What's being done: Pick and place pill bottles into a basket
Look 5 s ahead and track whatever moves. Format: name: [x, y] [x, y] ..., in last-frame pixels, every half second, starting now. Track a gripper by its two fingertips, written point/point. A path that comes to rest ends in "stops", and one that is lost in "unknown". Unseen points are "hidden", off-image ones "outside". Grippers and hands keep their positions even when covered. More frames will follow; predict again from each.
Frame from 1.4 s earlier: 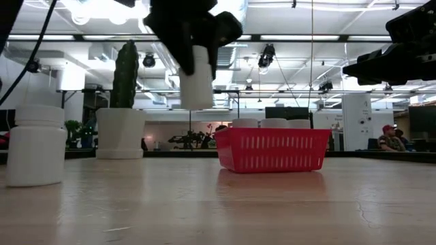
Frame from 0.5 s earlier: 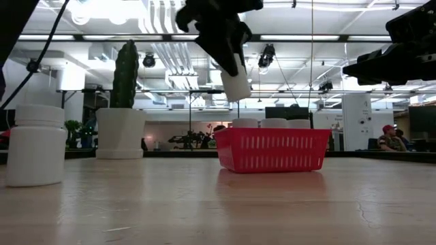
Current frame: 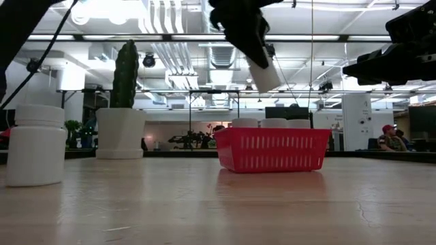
white pill bottle: [263, 69] [259, 80] [255, 90] [253, 106] [255, 114] [261, 122] [261, 140] [263, 140] [264, 142] stops
robot's left gripper: [268, 63]/[265, 62] [264, 77]/[262, 75] [259, 90]/[257, 88] [259, 102]/[257, 101] [263, 111]/[261, 110] [267, 110]/[265, 110] [266, 127]/[264, 128] [270, 126]/[268, 126] [270, 125]/[269, 126] [275, 114]/[274, 114] [261, 97]/[259, 96]

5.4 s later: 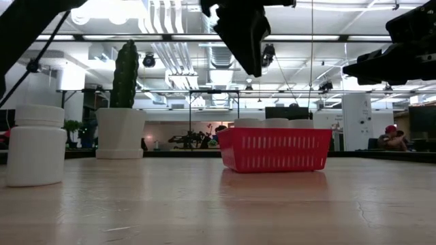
white pill bottle: [37, 146] [37, 146] [37, 146] [37, 146] [37, 146] [34, 147] [33, 147] [63, 133] [129, 106] [215, 75] [232, 83]
robot's left gripper: [256, 73]/[250, 70] [215, 54]/[197, 47] [135, 84]/[107, 79] [92, 80]/[54, 62] [66, 108]/[25, 95] [65, 129]/[22, 119] [64, 143]/[21, 136] [70, 140]/[36, 134] [149, 101]/[132, 94] [226, 74]/[220, 68] [238, 88]/[235, 84]

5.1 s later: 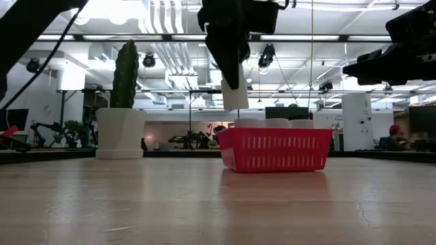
white pill bottle: [234, 86] [233, 108] [233, 114] [233, 123] [238, 143] stops
robot's left gripper: [238, 89]/[235, 86] [236, 107]/[234, 106] [236, 115]/[233, 114] [236, 117]/[234, 115] [239, 113]/[237, 111] [237, 87]/[234, 82] [241, 77]/[238, 74] [244, 74]/[242, 73] [184, 22]/[185, 16] outside outside

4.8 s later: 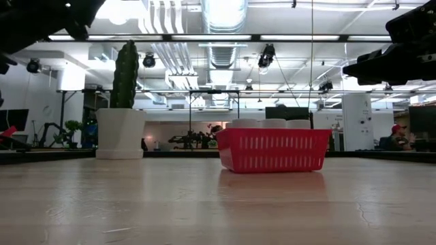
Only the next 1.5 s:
robot's left gripper: outside outside [109, 30]/[105, 25] [112, 74]/[114, 76]

